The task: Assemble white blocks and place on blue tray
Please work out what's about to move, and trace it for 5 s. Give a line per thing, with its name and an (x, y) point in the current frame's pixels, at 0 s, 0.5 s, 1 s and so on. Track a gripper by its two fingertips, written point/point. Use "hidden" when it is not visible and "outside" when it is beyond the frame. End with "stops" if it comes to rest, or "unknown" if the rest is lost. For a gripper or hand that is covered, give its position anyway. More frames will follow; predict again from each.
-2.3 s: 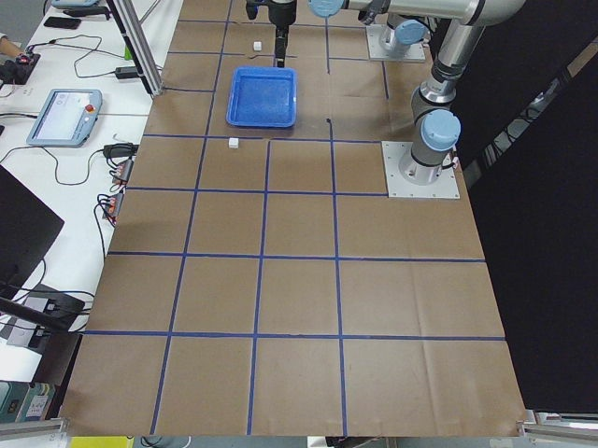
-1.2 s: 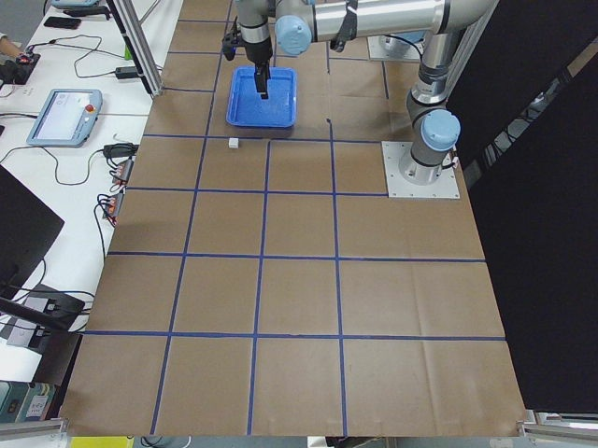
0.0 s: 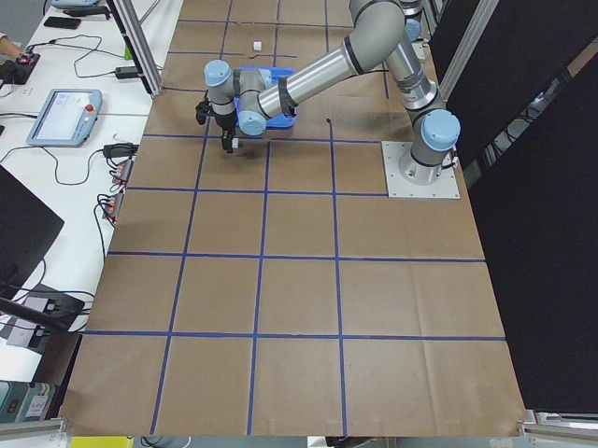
small white block: (234, 143) (234, 143) (230, 142) (240, 128) (251, 114) (262, 99) stops
small white block: (257, 46) (257, 46) (257, 46) hidden hidden hidden hidden hidden hidden (265, 34) (266, 44)
robot's left gripper: (231, 152)/(234, 136) (234, 153)/(236, 141) (232, 149)/(233, 142) (234, 129)/(239, 123) (248, 104)/(256, 101) (260, 100)/(268, 99) (262, 103)/(270, 102) (256, 101)/(275, 100) (255, 80)/(278, 80) (271, 48)/(296, 46) (279, 45)/(301, 36)
robot's right gripper: outside outside outside (275, 22)/(256, 20) (270, 39)/(251, 36) (266, 42)/(247, 40) (266, 46)/(248, 44) (262, 49)/(253, 48) (260, 44)/(252, 43) (264, 33)/(256, 32) (273, 48)/(265, 47)

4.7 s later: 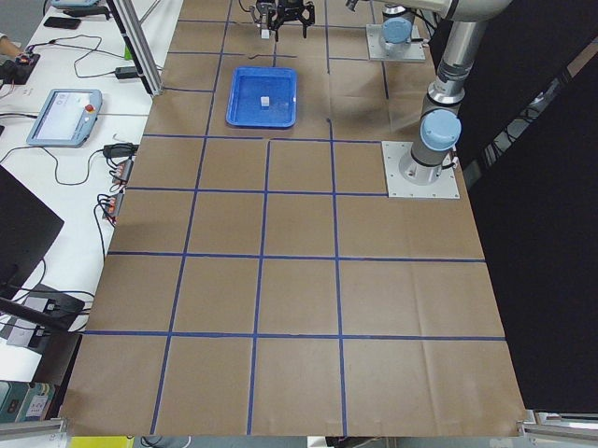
small white block: (265, 34) (266, 52) (267, 70) (268, 85) (267, 88) (265, 92) stops
robot's left gripper: (278, 42)/(303, 39) (278, 50)/(295, 38) (282, 58)/(287, 41) stops
robot's right gripper: (269, 38)/(262, 37) (274, 56)/(266, 55) (270, 78)/(263, 76) (272, 90)/(264, 88) (268, 93)/(260, 92) (267, 96)/(259, 95) stops

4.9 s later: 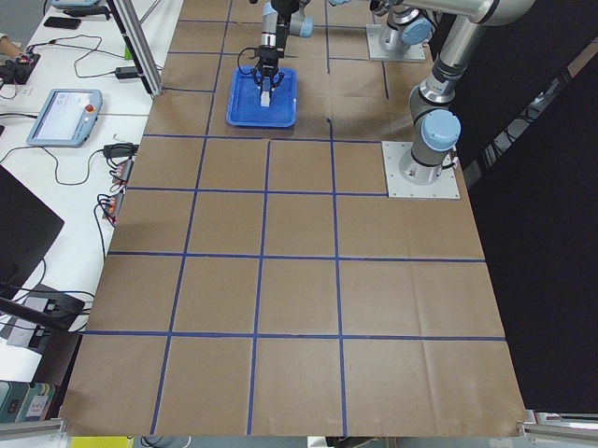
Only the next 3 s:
robot's right gripper: (270, 100)/(262, 98) (270, 100)/(261, 98) (271, 99)/(260, 98) (274, 95)/(255, 92) (275, 78)/(258, 72) (282, 52)/(272, 43) (291, 16)/(289, 4)

